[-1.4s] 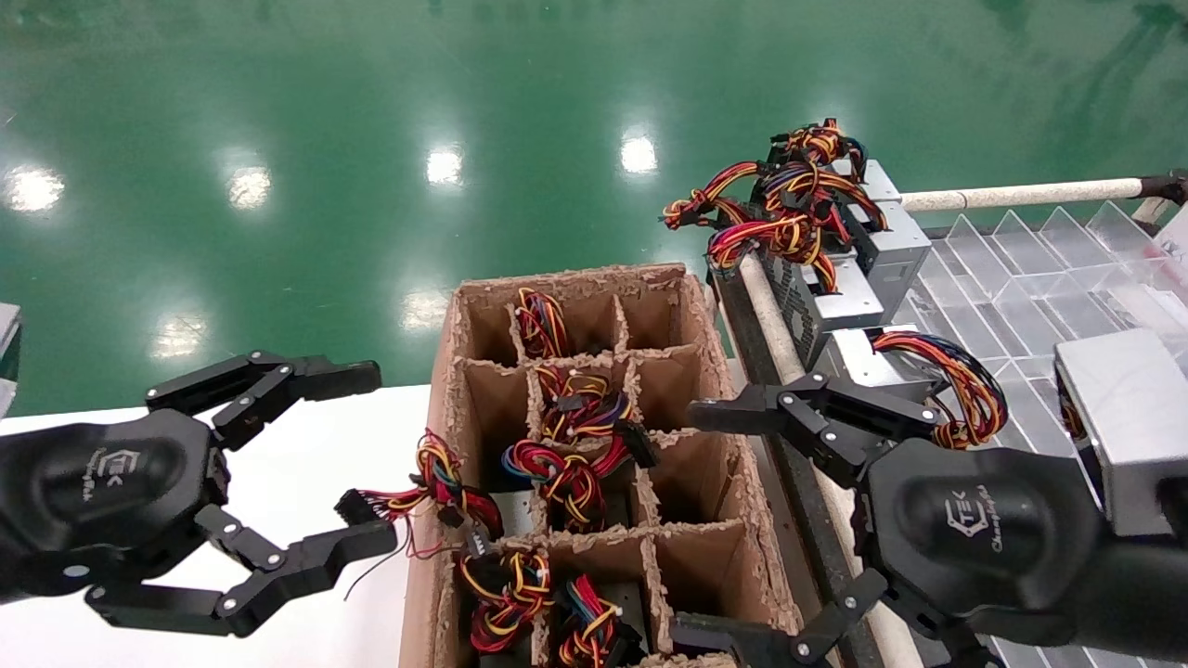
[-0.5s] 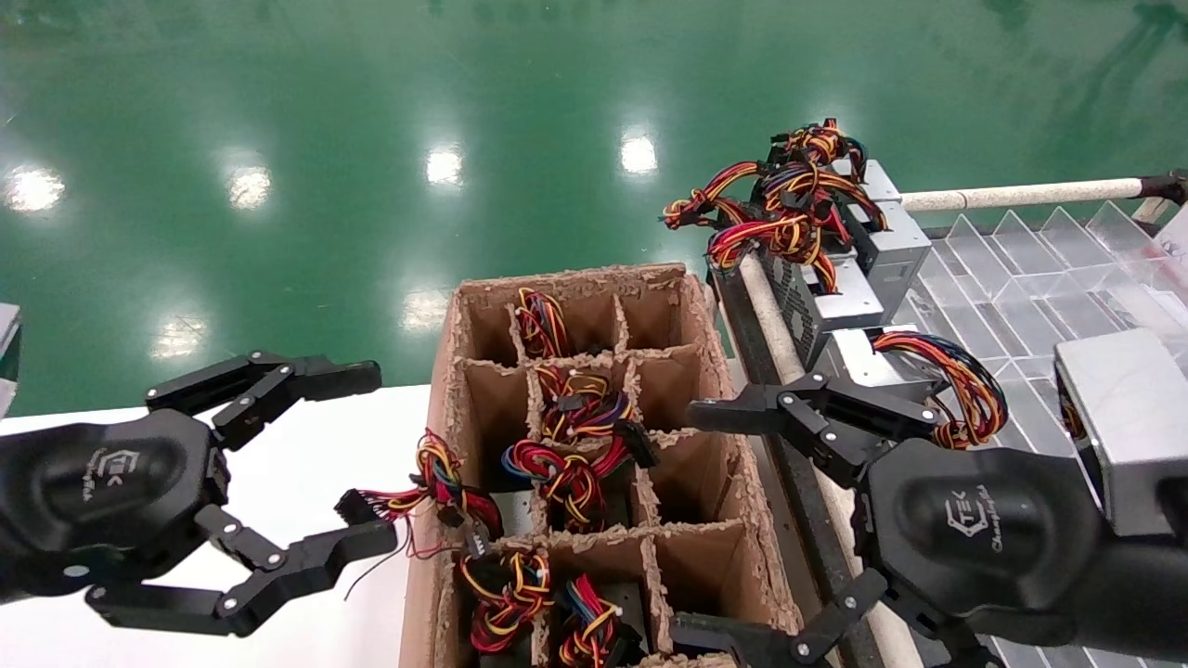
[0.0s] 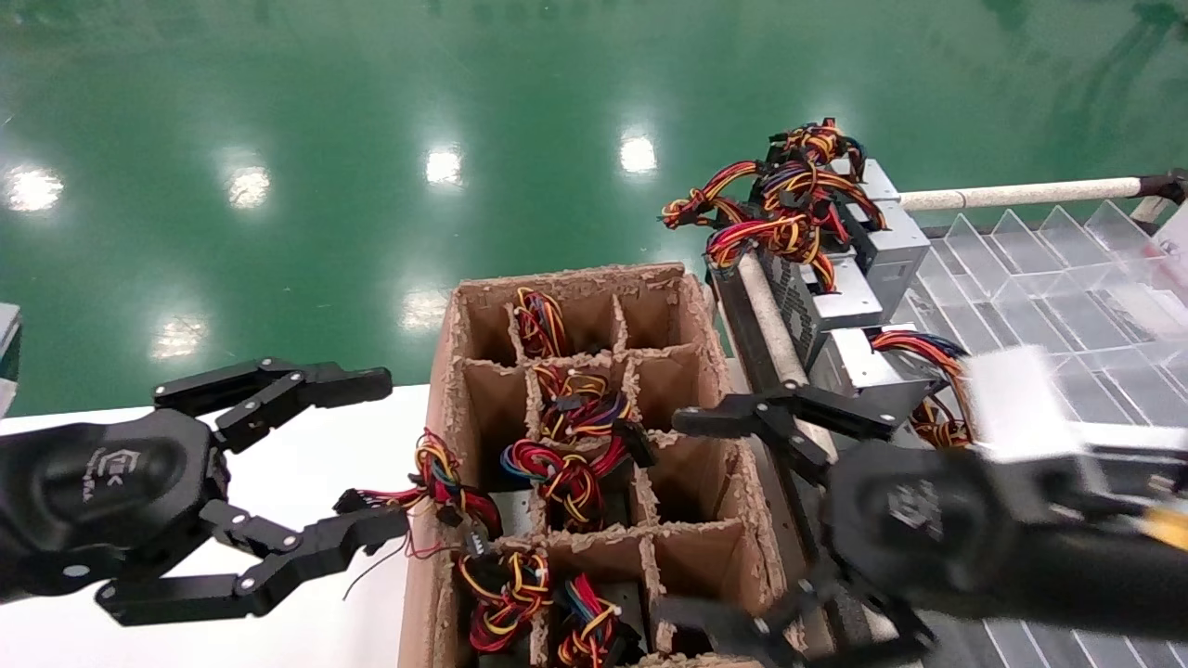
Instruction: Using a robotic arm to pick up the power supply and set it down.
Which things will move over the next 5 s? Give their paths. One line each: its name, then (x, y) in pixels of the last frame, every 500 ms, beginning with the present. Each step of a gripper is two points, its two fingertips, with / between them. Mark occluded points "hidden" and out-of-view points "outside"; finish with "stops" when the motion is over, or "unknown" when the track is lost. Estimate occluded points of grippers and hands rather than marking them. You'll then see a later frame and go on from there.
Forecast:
grey power supply with cable bundle: (587, 514) (587, 514) (587, 514) (587, 514) (588, 516) (588, 518) (590, 492) (642, 413) (784, 278) (968, 189) (1017, 261)
robot's left gripper: (395, 516)/(385, 375) (411, 484)/(403, 394) (418, 450)/(415, 421) (418, 439)/(417, 431) stops
robot's right gripper: (666, 613)/(675, 470) (590, 555)/(601, 451) (542, 538)/(554, 450) (527, 536)/(536, 472) (531, 523)/(534, 499) (527, 504)/(527, 496) (531, 443)/(530, 436) (633, 331)/(629, 324) (795, 175)/(791, 167) (1030, 59)/(1026, 52) (1061, 164)/(1057, 158)

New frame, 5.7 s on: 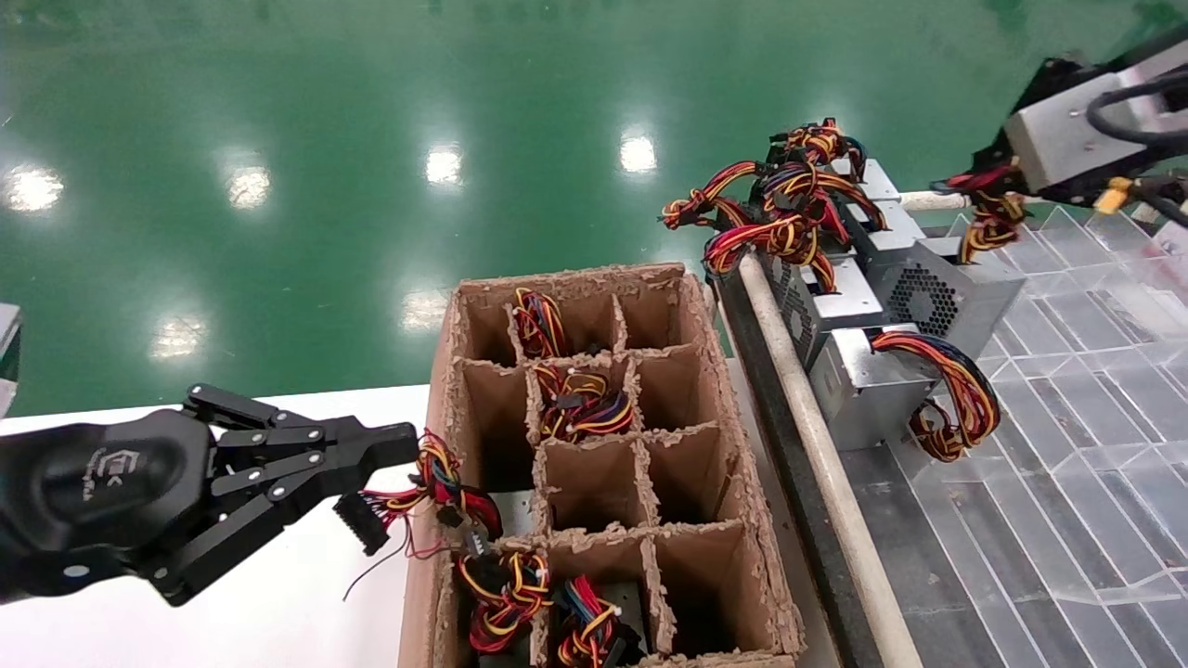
grey power supply with cable bundle: (943, 301) (941, 282) (925, 303) (915, 315) (913, 314) (913, 306) (913, 302) stops
robot's left gripper: (418, 439)/(417, 431) (418, 439)/(417, 431) (418, 439)/(417, 431) (418, 439)/(417, 431) (418, 439)/(417, 431) (418, 439)/(417, 431) (418, 439)/(417, 431) (418, 439)/(417, 431) (418, 439)/(417, 431) (417, 454)/(414, 417) (409, 489)/(400, 391)
robot's right gripper: (971, 201)/(968, 196) (946, 169)/(944, 164) (922, 207)/(921, 202) (909, 246)/(907, 241) (894, 238)/(890, 230) (845, 228)/(833, 193) (744, 310)/(726, 234) (664, 407)/(657, 302) (643, 484)/(649, 361) (671, 592)/(678, 437) outside/(695, 492)

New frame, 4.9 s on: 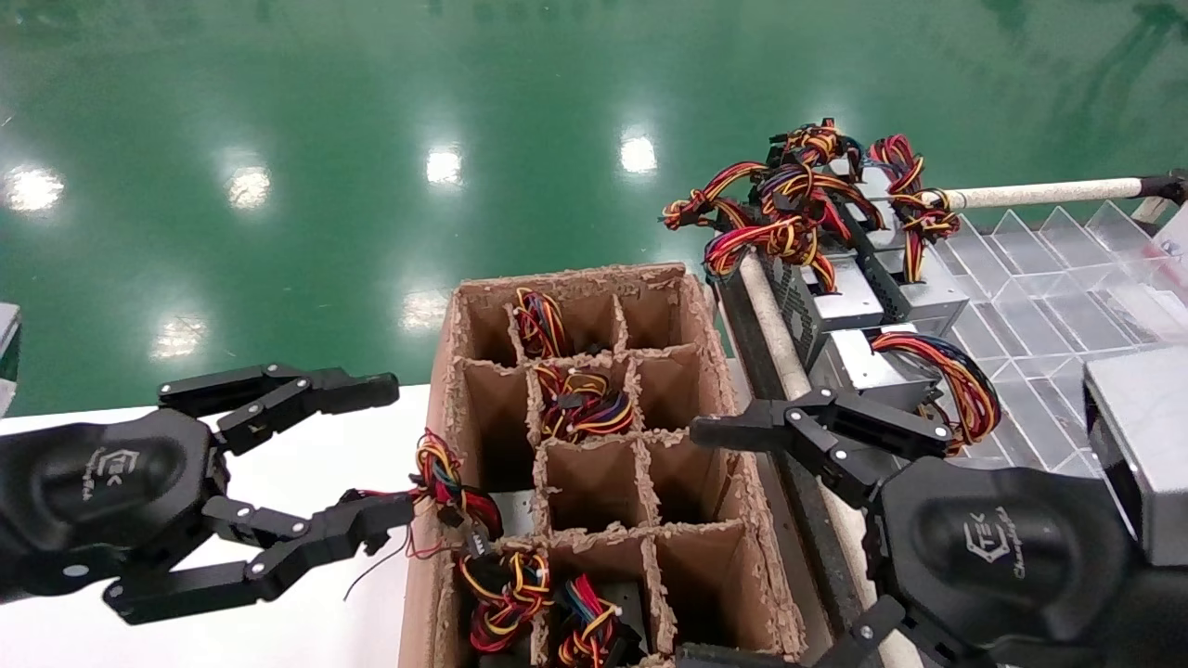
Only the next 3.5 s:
robot's left gripper: (411, 482)/(403, 395) (396, 514)/(386, 376) (388, 526)/(378, 370) stops

